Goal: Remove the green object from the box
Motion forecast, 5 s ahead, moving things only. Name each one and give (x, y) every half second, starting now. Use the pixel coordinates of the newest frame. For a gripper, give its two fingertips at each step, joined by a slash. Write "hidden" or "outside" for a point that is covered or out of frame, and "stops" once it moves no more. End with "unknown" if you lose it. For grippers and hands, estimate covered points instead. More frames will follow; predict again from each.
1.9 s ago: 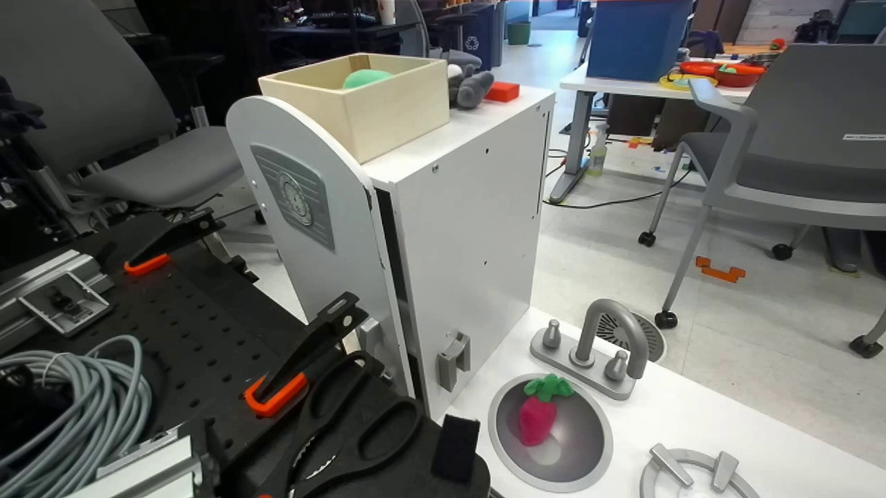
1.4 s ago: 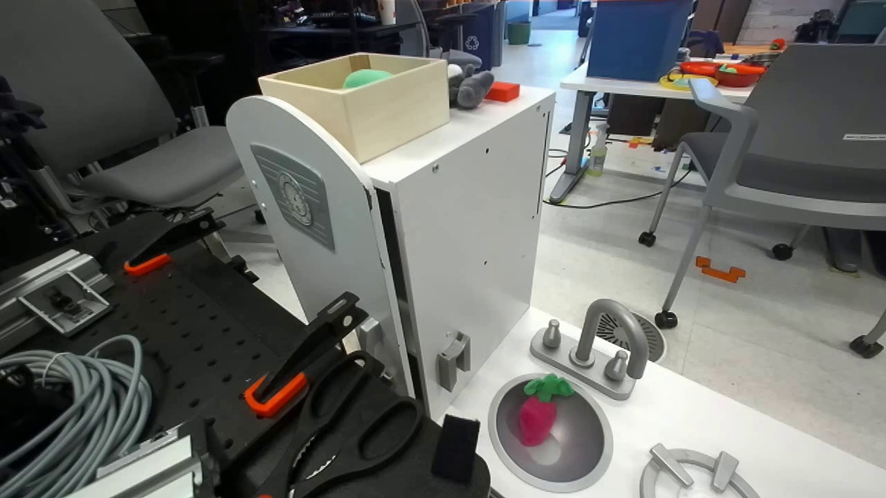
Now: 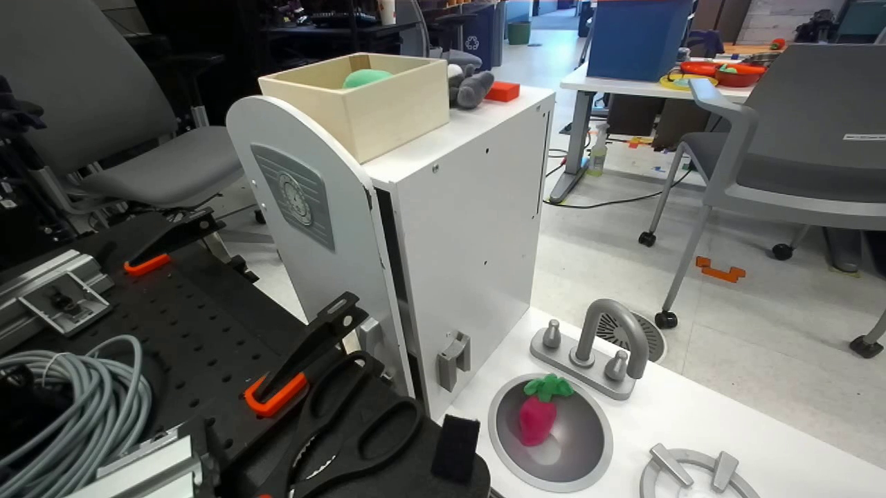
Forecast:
black robot gripper: outside outside outside (295, 26)/(370, 22) (301, 55)/(378, 51) (296, 59)/(375, 55) (305, 52)/(385, 48) (308, 51)/(388, 48) (312, 50)/(390, 47) (312, 62)/(390, 61) (313, 73)/(390, 75)

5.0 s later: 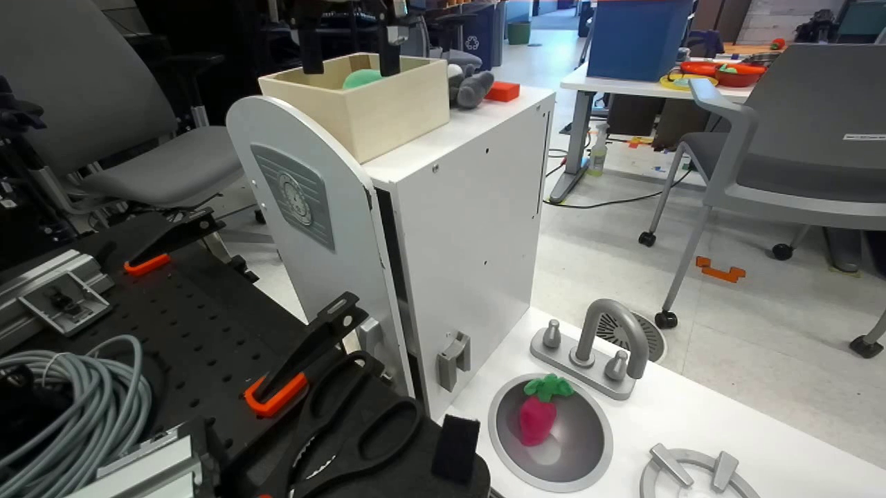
green plush ball: (368, 98) (370, 98) (371, 100) (363, 98) (365, 91) (368, 44) (376, 3) (414, 7) (448, 10) (457, 17) (464, 38)
black robot gripper: (313, 73)/(390, 75) (318, 84)/(395, 82) (325, 94)/(396, 89) (345, 91)/(379, 88) (354, 80)/(375, 80) outside outside outside outside (451, 4)/(464, 8) (457, 24)/(471, 30)

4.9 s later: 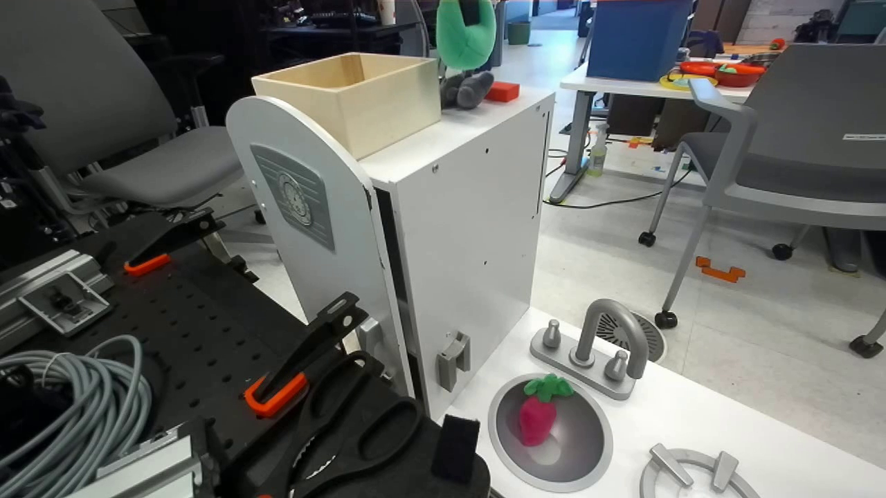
green plush ball: (465, 33) (455, 66) (453, 83) (455, 92) stops
open wooden box: (349, 102) (346, 101) (340, 100) (333, 99) stops
black robot gripper: (458, 19)/(472, 25) (448, 57)/(462, 63) (433, 66)/(469, 73) (417, 62)/(485, 68) (400, 30)/(479, 35) outside outside outside outside outside outside

